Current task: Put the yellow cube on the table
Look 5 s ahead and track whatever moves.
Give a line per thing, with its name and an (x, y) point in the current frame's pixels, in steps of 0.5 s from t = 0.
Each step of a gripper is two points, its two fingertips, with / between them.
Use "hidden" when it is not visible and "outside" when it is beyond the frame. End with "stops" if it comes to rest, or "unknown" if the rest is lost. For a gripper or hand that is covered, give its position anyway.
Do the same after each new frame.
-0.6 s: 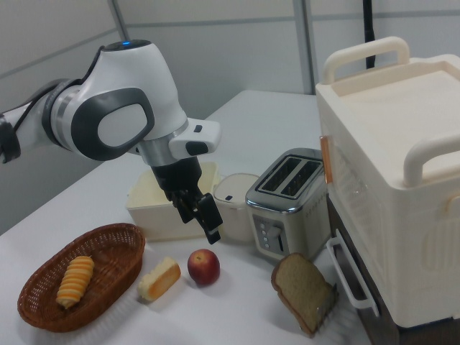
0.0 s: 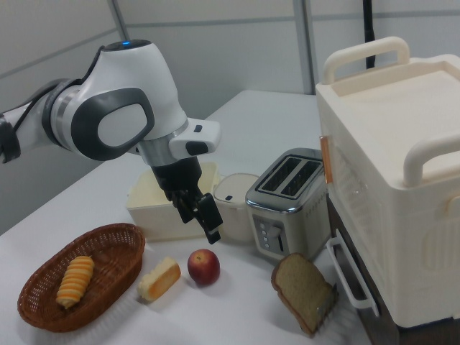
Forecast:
gripper: (215, 241)/(191, 222) (215, 241)/(191, 222) (223, 250)/(207, 224) (269, 312)/(262, 269) outside/(286, 304) outside/(290, 329) outside outside outside outside outside

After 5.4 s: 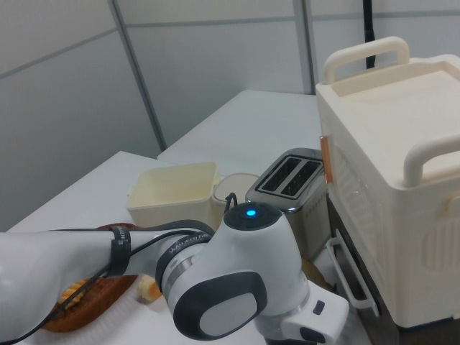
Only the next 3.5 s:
yellow cube: hidden hidden (228, 260) (238, 289) (248, 318) (254, 325) stops
gripper: outside outside (250, 278)/(239, 260) (219, 268)/(207, 252) (222, 270)/(204, 246) (208, 245)/(192, 223) (167, 202)/(148, 185) (194, 213)/(174, 193)

